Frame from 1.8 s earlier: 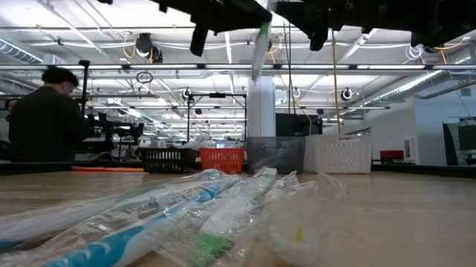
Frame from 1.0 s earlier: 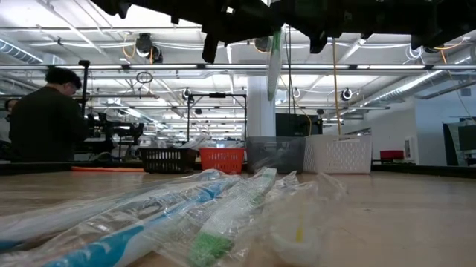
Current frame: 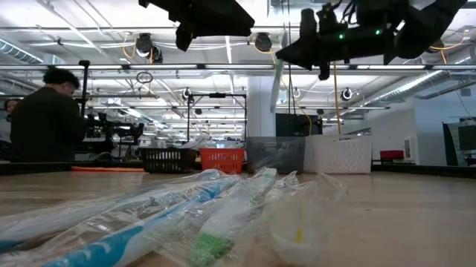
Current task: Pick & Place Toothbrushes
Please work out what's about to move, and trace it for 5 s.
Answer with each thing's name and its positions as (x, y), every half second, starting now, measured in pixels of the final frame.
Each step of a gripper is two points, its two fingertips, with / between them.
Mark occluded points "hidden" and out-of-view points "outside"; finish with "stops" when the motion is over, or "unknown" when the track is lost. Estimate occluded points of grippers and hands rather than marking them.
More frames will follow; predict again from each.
wrapped green and white toothbrush: (279, 73) (280, 94) (275, 108) (270, 122) (267, 132) (268, 147) (269, 156) stops
robot's left gripper: (250, 31)/(254, 24) (250, 36)/(254, 30) (251, 35)/(254, 29) (251, 37)/(254, 31) (250, 37)/(254, 32) (250, 37)/(254, 32) (248, 42)/(251, 37) (242, 50)/(245, 43) (234, 53)/(238, 45) (197, 95)/(202, 86) (185, 193)/(191, 185)
robot's right gripper: (278, 54)/(278, 55) (281, 80)/(281, 80) (276, 102)/(277, 103) (269, 113)/(270, 115) (267, 118)/(269, 121) (266, 113)/(275, 122) (267, 101)/(274, 110) (259, 80)/(263, 92) (261, 67)/(260, 85) (288, 48)/(279, 72) (294, 49)/(286, 73)

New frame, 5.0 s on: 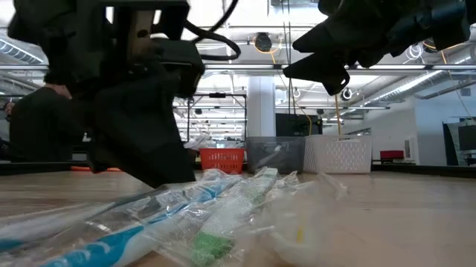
wrapped white toothbrush with blue accents: (108, 210) (113, 203) (144, 161) (180, 145) (196, 190) (199, 189) (201, 189) (212, 186) (190, 106) (225, 31) (226, 26)
wrapped green and white toothbrush: (234, 214) (248, 216) (253, 217) stops
robot's left gripper: (185, 193)/(191, 185) (196, 198)/(197, 197) (195, 135)/(195, 135) (227, 36)/(227, 36) (207, 86)/(207, 85) (206, 156)/(217, 145) (213, 192)/(228, 182) (218, 195)/(219, 194) (204, 107)/(204, 107) (234, 24)/(235, 24) (240, 16)/(240, 16)
robot's right gripper: (294, 49)/(286, 73) (297, 58)/(289, 80) (299, 64)/(290, 84) (291, 37)/(283, 63) (293, 41)/(285, 66) (292, 45)/(285, 69) (292, 43)/(285, 67) (291, 47)/(284, 69) (292, 50)/(285, 72) (285, 26)/(279, 52) (278, 4)/(272, 31)

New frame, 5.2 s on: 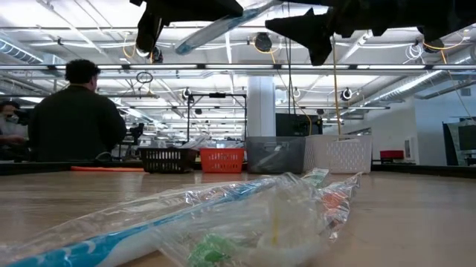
wrapped white toothbrush with blue accents: (227, 24) (233, 42) (237, 49) (249, 46) (262, 42) (263, 46) (263, 46) (259, 47) (239, 54) (224, 83) (216, 99)
robot's left gripper: (242, 12)/(242, 12) (247, 20)/(247, 20) (246, 23)/(248, 19) (242, 41)/(251, 29) (249, 58)/(259, 48) (265, 47)/(274, 36) (275, 46)/(276, 44) (271, 50)/(271, 49) (245, 62)/(246, 61) (228, 90)/(228, 90) (220, 100)/(220, 100)
robot's right gripper: outside/(268, 26) (268, 0)/(268, 3) (269, 4)/(269, 5) outside outside outside outside (280, 12)/(278, 19) (303, 41)/(299, 48) (312, 56)/(307, 63) (308, 44)/(301, 53)

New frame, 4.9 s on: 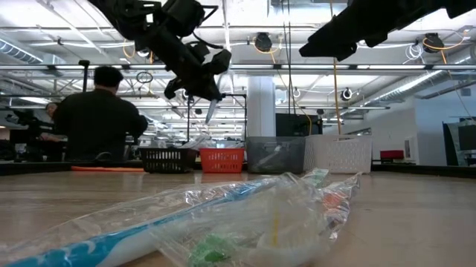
wrapped white toothbrush with blue accents: (216, 95) (215, 117) (213, 125) (215, 135) (217, 140) (219, 146) (219, 146) (219, 146) (219, 146) (219, 146) hidden
wrapped blue toothbrush: (144, 227) (144, 227) (144, 227) (144, 227) (144, 227) (144, 227) (144, 227) (144, 227) (144, 227) (156, 228) (185, 200)
wrapped green and white toothbrush: (253, 217) (253, 217) (253, 217) (253, 217) (253, 217) (253, 217) (253, 217) (253, 217) (253, 217) (262, 218) (279, 218)
wrapped orange and white toothbrush: (303, 218) (303, 218) (303, 218) (303, 218) (303, 218) (303, 218) (303, 218) (303, 218) (303, 218) (320, 220) (345, 222)
robot's left gripper: (221, 100)/(221, 99) (220, 119)/(220, 119) (218, 125)/(219, 125) (219, 136)/(220, 135) (217, 136)/(223, 134) (219, 132)/(226, 130) (243, 102)/(249, 93) (235, 85)/(241, 71) (199, 115)/(208, 95) (205, 197)/(219, 175) (230, 217)/(239, 205)
robot's right gripper: (310, 43)/(302, 53) (304, 44)/(297, 52) (301, 48)/(295, 55) (302, 50)/(296, 56) (302, 50)/(296, 56) (303, 53)/(297, 59) (310, 68)/(304, 74) (312, 54)/(305, 63) stops

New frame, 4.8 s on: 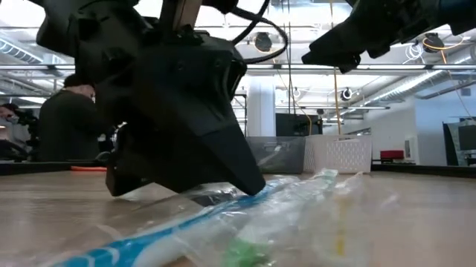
wrapped blue toothbrush: (173, 228) (204, 156) (235, 84) (261, 28) (270, 37) (275, 43) (280, 46) (280, 57) (271, 79) (263, 90) (257, 85)
wrapped green and white toothbrush: (277, 218) (283, 219) (289, 219) (294, 220) stops
robot's left gripper: (229, 219)/(246, 196) (230, 210)/(230, 209) (250, 60)/(250, 60) (271, 10)/(271, 10) (286, 9)/(286, 9) (285, 21)/(285, 21) (273, 38)/(280, 30) (256, 49)/(266, 37) (255, 64)/(266, 56) (239, 79)/(250, 78) (251, 82)/(262, 80)
robot's right gripper: (311, 50)/(304, 61) (313, 55)/(306, 65) (315, 50)/(307, 61) (313, 16)/(303, 34) outside/(287, 14) (291, 10)/(290, 12) (297, 17)/(296, 19) (292, 44)/(292, 45) (275, 62)/(275, 62) (261, 70)/(261, 71) (258, 63)/(258, 64)

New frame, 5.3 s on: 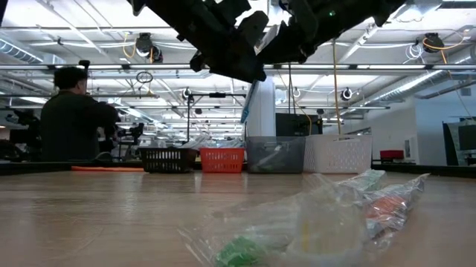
wrapped blue toothbrush: (255, 83) (255, 83) (256, 83) (244, 109) (232, 135) (228, 158) (251, 171) stops
robot's left gripper: (255, 80)/(265, 78) (259, 80)/(259, 80) (254, 83)/(254, 83) (247, 89)/(247, 89) (226, 76)/(226, 76) (221, 94)/(221, 94) (237, 109)/(237, 109) (228, 153)/(233, 154) (223, 164)/(229, 168) (223, 175)/(228, 177) (226, 173)/(227, 174)
robot's right gripper: (257, 60)/(257, 61) (257, 61)/(257, 62) (257, 62)/(258, 63) (260, 54)/(261, 58) (285, 59)/(285, 64) (291, 43)/(288, 50) (303, 52)/(297, 60) (299, 45)/(294, 54) (302, 39)/(296, 48) (303, 39)/(297, 49) (306, 57)/(299, 65)

